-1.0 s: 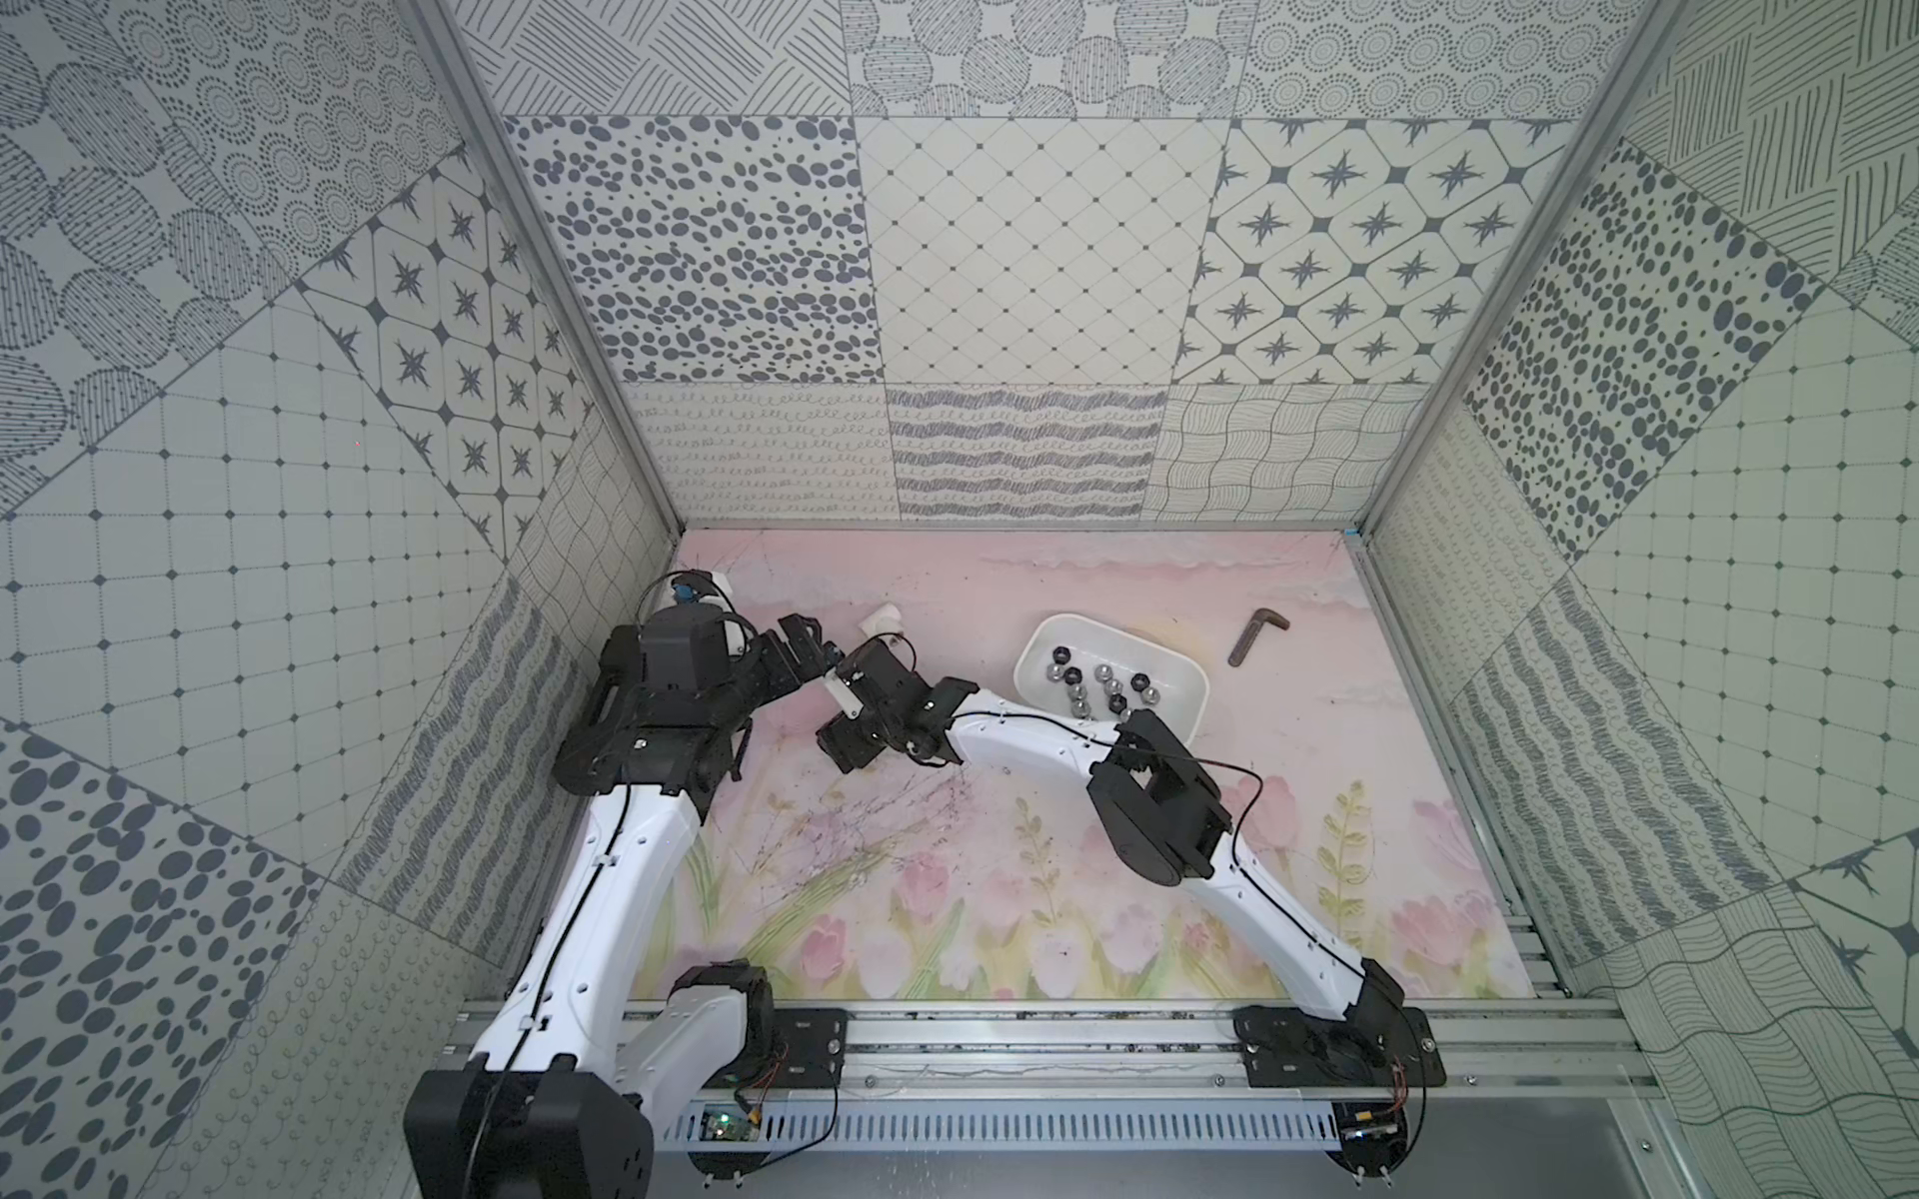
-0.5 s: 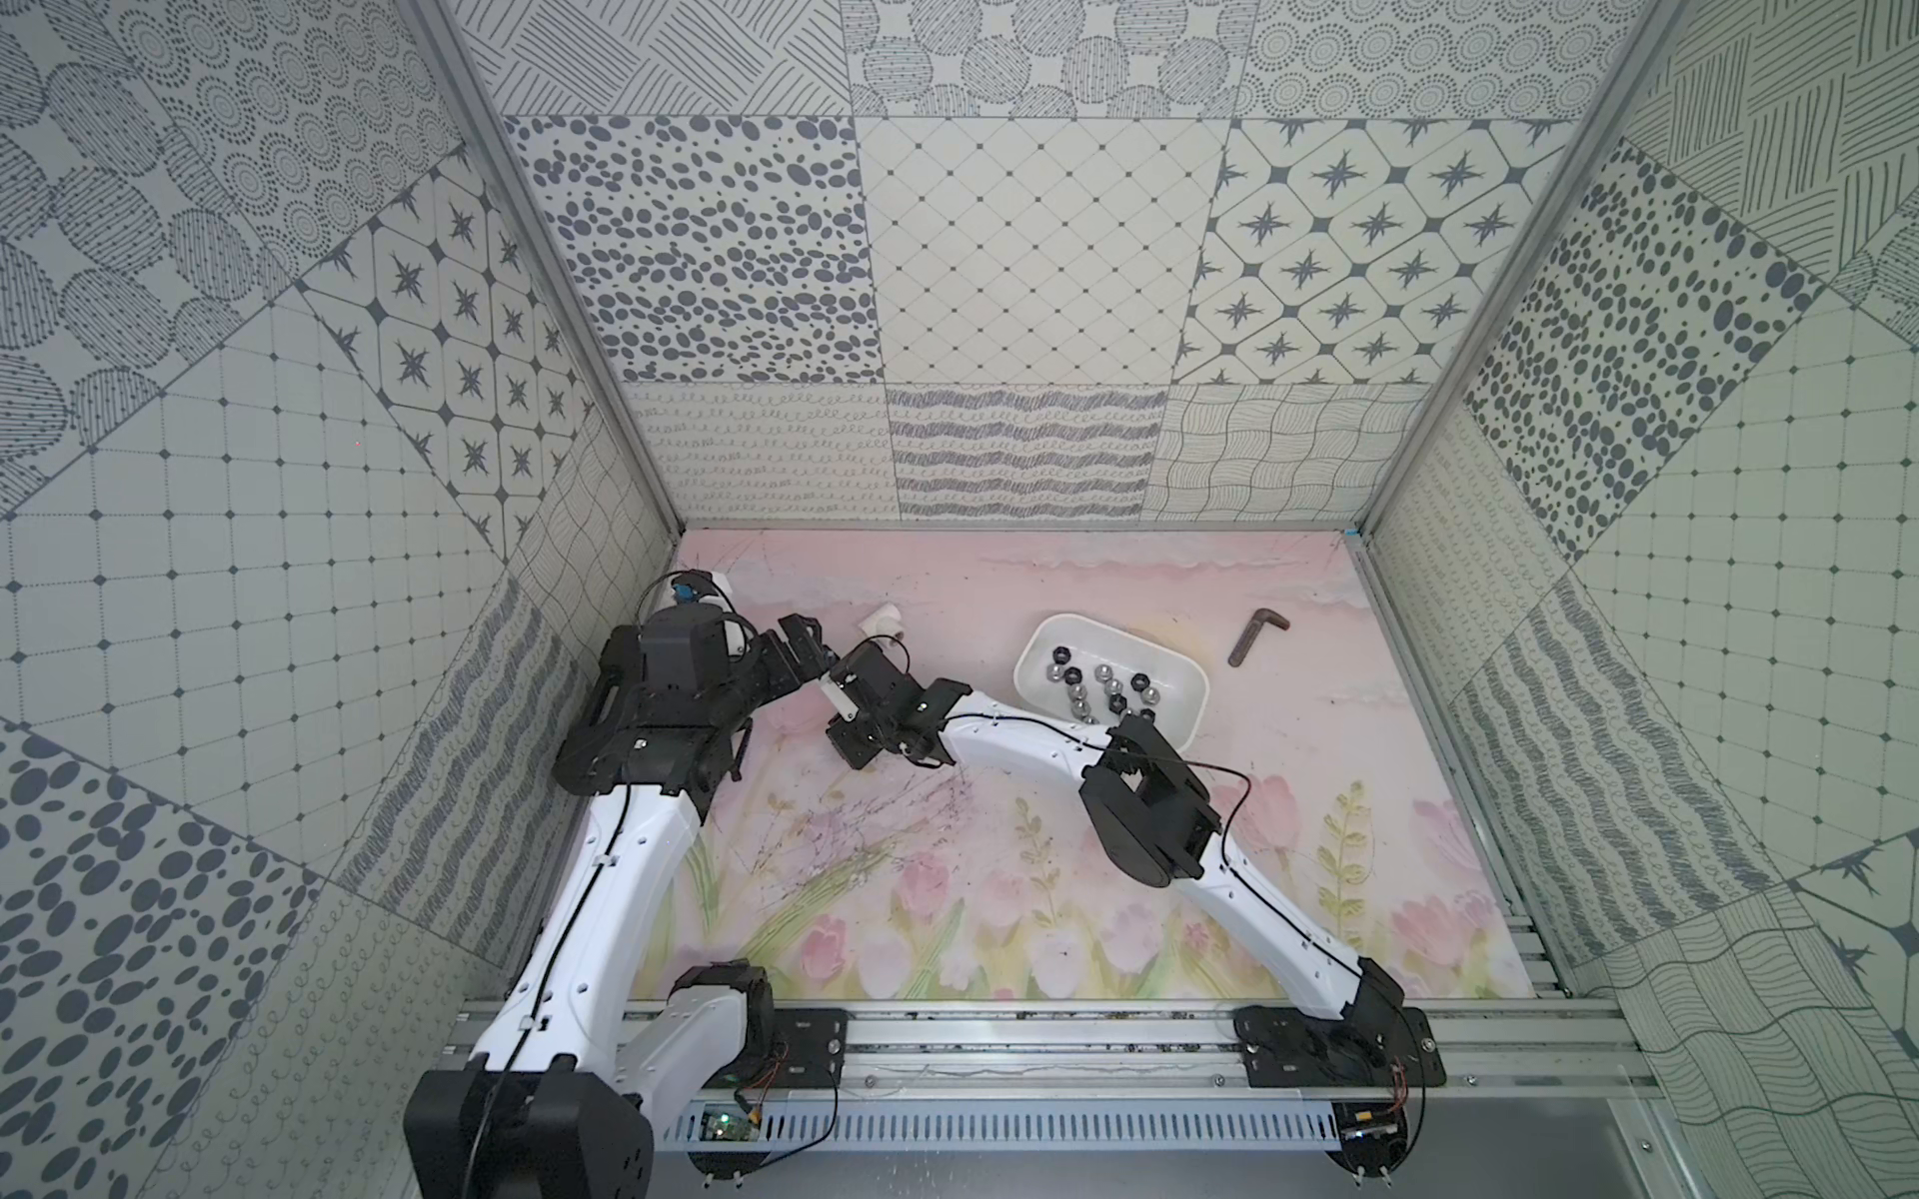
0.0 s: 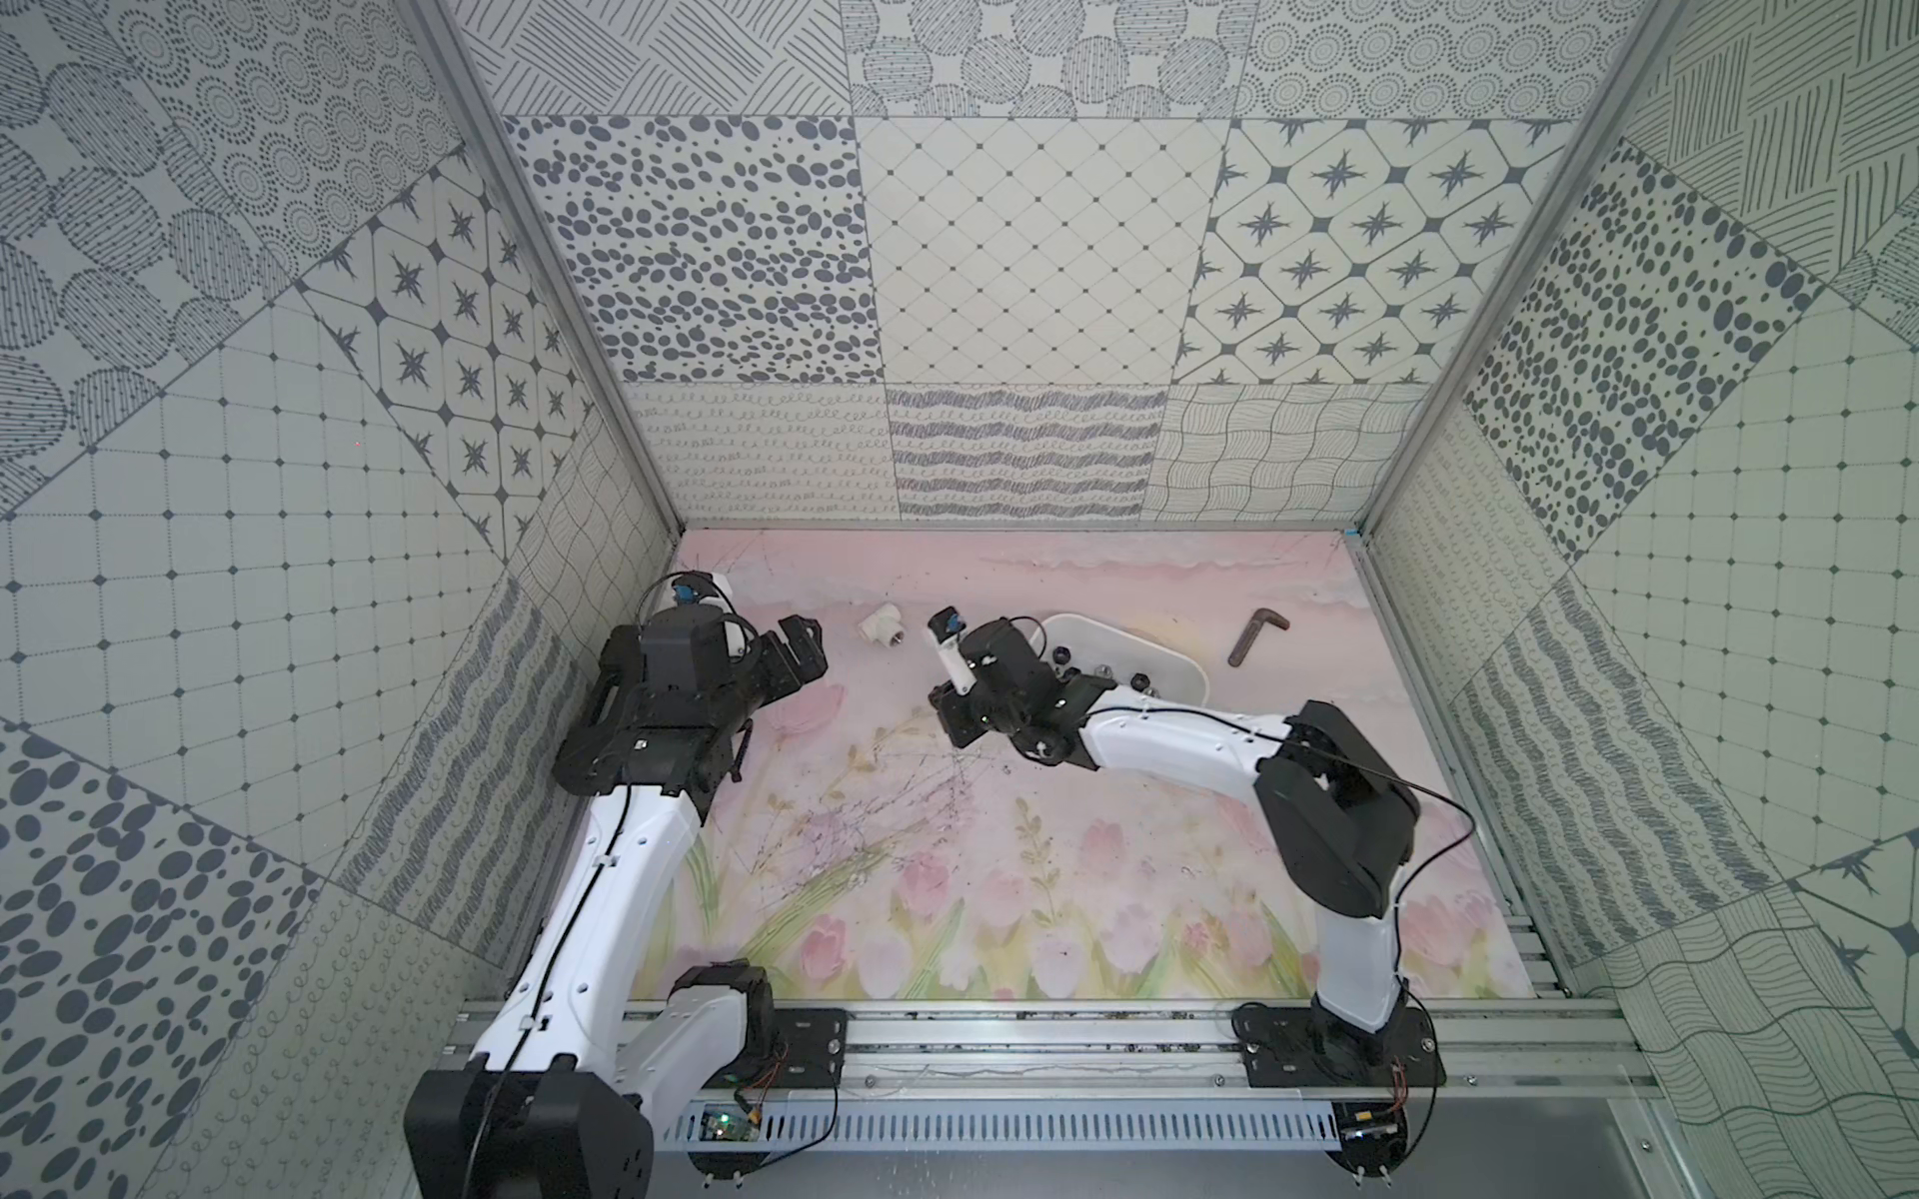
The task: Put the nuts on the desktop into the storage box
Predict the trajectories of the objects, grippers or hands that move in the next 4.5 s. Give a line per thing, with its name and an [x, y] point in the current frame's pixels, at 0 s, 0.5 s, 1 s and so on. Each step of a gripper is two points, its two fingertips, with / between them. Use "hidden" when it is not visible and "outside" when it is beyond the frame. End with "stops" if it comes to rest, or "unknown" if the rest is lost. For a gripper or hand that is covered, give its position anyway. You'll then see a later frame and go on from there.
left gripper: [825, 662]/[816, 632] [825, 662]/[816, 632] [825, 662]/[816, 632] [825, 662]/[816, 632] [825, 662]/[816, 632] [827, 675]/[813, 643] [831, 720]/[818, 685] [838, 755]/[829, 719] [850, 757]/[846, 720] [858, 746]/[855, 707]
right gripper: [956, 740]/[941, 716] [1079, 689]/[1079, 662] [1073, 686]/[1068, 662] [1076, 680]/[1068, 659] [1076, 683]/[1065, 657] [1131, 668]/[1127, 625] [1184, 697]/[1186, 658] [1216, 727]/[1222, 688] stops

